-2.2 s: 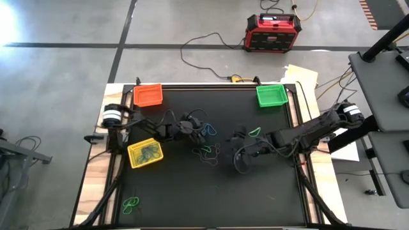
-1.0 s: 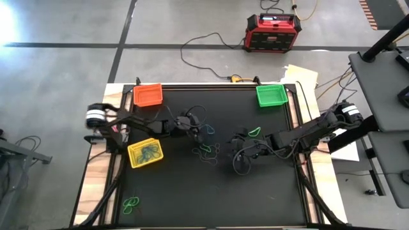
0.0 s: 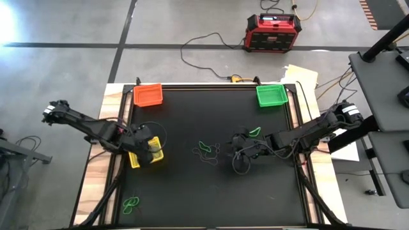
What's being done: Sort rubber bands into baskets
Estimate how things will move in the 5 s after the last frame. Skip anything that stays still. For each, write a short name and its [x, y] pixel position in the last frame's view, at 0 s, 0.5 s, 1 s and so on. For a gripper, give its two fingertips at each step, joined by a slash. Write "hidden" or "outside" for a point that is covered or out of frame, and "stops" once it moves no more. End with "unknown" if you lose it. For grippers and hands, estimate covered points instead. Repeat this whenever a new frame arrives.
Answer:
blue rubber band: hidden hidden hidden [145, 154] hidden hidden [157, 145] [156, 145] [154, 144] hidden [154, 144]
yellow basket: [145, 152] [145, 152] [145, 152] [147, 151] [154, 143] stops
left gripper: [148, 152]/[149, 150] [149, 153]/[151, 150] [148, 155]/[153, 147] [152, 149]/[155, 141] [156, 145]/[160, 137] [153, 148]/[157, 139] [149, 151]/[154, 141] [152, 147]/[156, 137] [158, 145]/[161, 134] [178, 159]/[182, 146] [192, 184]/[198, 172]
right gripper: [226, 142]/[227, 155] [225, 143]/[227, 156] [225, 146]/[227, 158] [225, 146]/[227, 160] [226, 148]/[227, 162] [226, 151]/[227, 165] [226, 153]/[227, 167] [226, 151]/[227, 166] [226, 149]/[227, 163] [227, 151]/[228, 165] [232, 170]/[233, 187]

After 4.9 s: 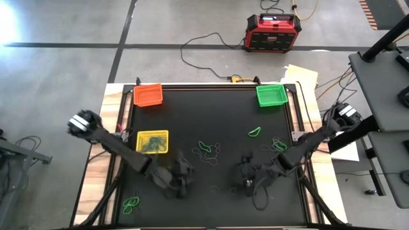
gray rubber band: [217, 189] [217, 189] [217, 189] [217, 189] hidden hidden hidden [148, 95] stops
left gripper: [189, 181]/[194, 169] [208, 196]/[213, 185] [213, 192]/[214, 189] [212, 190]/[213, 188] [206, 171]/[207, 169] [179, 112]/[178, 111] [160, 96]/[159, 95] [152, 93]/[150, 91] [153, 95]/[147, 91] [157, 94]/[149, 87] [175, 111]/[171, 101]
right gripper: [233, 167]/[233, 185] [231, 181]/[233, 195] [231, 182]/[233, 195] [231, 179]/[233, 192] [235, 169]/[236, 187] [229, 159]/[230, 172] [230, 149]/[230, 162] [230, 148]/[230, 161] [230, 149]/[230, 162] stops

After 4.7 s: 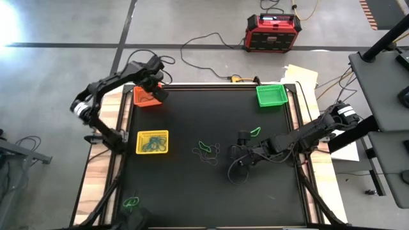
gray rubber band: [214, 149] [214, 149] [214, 149] [214, 149] hidden hidden [206, 123] hidden [205, 127] stops
left gripper: [160, 93]/[151, 86] [183, 125]/[182, 115] [199, 160]/[201, 151] [198, 165]/[202, 156] [192, 171]/[197, 162] [190, 171]/[194, 163] [187, 166]/[192, 157] [188, 152]/[191, 142] [198, 132]/[197, 122] [205, 131]/[205, 121] [204, 129]/[204, 124]
right gripper: [229, 149]/[229, 162] [224, 149]/[225, 163] [214, 149]/[216, 161] [213, 147]/[214, 154] [213, 143]/[214, 145] [210, 129]/[210, 131] [206, 121]/[207, 125] [210, 129]/[211, 137] [223, 140]/[225, 153] [231, 142]/[231, 154] [235, 142]/[230, 152]

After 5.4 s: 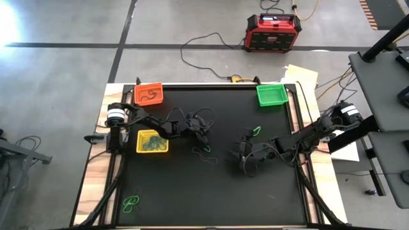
gray rubber band: hidden [199, 123] hidden hidden hidden hidden hidden [150, 95] stops
left gripper: [203, 128]/[203, 126] [197, 122]/[197, 120] [179, 110]/[178, 108] [161, 97]/[160, 96] [152, 93]/[150, 92] [153, 96]/[148, 91] [164, 116]/[159, 108] [180, 149]/[179, 139] [196, 172]/[195, 160] [204, 170]/[201, 159] [203, 163]/[203, 154]
right gripper: [235, 142]/[229, 152] [235, 142]/[229, 152] [234, 143]/[229, 152] [234, 144]/[229, 152] [233, 147]/[230, 155] [233, 147]/[230, 156] [230, 147]/[229, 156] [227, 145]/[227, 155] [226, 152]/[226, 161] [226, 157]/[225, 166] [222, 162]/[221, 170]

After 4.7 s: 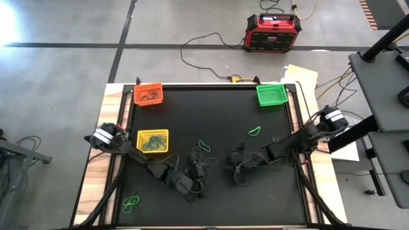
gray rubber band: [204, 157] [204, 157] hidden hidden hidden hidden hidden hidden hidden [148, 96] [148, 96]
left gripper: [206, 167]/[203, 157] [202, 162]/[203, 155] [200, 159]/[201, 156] [197, 155]/[198, 153] [193, 147]/[193, 145] [175, 118]/[174, 116] [156, 95]/[155, 93] [152, 94]/[150, 92] [153, 96]/[148, 91] [157, 95]/[149, 88] [160, 121]/[159, 112]
right gripper: [226, 159]/[225, 168] [222, 162]/[221, 170] [221, 162]/[221, 170] [221, 162]/[221, 171] [221, 162]/[221, 171] [220, 162]/[220, 170] [219, 162]/[218, 169] [219, 162]/[218, 169] [219, 162]/[218, 169] [219, 162]/[218, 169] [218, 168]/[218, 177]

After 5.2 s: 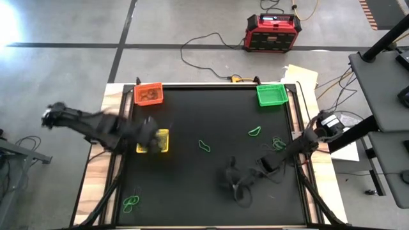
gray rubber band: [137, 199] hidden hidden hidden hidden hidden hidden hidden hidden [151, 93] [148, 93]
left gripper: [162, 144]/[165, 134] [133, 207]/[142, 202] [133, 204]/[142, 199] [132, 201]/[141, 196] [136, 197]/[138, 196] [139, 194]/[141, 193] [158, 179]/[159, 178] [189, 132]/[189, 130] [175, 99]/[175, 97] [154, 86]/[153, 84] [148, 85]/[147, 83]
right gripper: [217, 173]/[218, 184] [214, 192]/[216, 203] [209, 203]/[212, 212] [205, 213]/[208, 222] [204, 215]/[207, 224] [203, 214]/[206, 222] [201, 202]/[204, 211] [199, 174]/[202, 184] [202, 173]/[205, 185] [207, 180]/[210, 193] [207, 181]/[211, 194]

